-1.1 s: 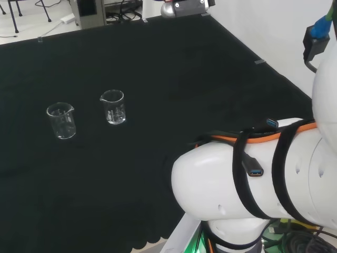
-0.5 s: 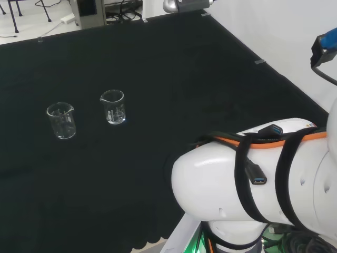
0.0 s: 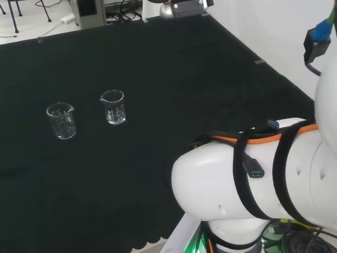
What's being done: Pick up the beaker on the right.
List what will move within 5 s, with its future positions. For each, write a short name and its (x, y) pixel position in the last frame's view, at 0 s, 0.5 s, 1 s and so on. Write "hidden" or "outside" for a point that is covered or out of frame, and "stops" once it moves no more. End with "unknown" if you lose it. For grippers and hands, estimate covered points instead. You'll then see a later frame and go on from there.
robot's hand: outside outside outside (140, 21) (136, 35) (127, 33) (135, 54) (134, 60) (134, 68) (132, 79) (130, 85)

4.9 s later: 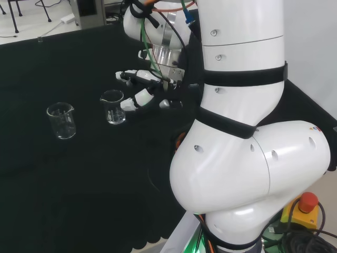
robot's hand: (130, 84) (132, 90) (127, 94) (125, 95) (124, 95) (120, 95) (119, 98) (119, 98) (117, 99) stops

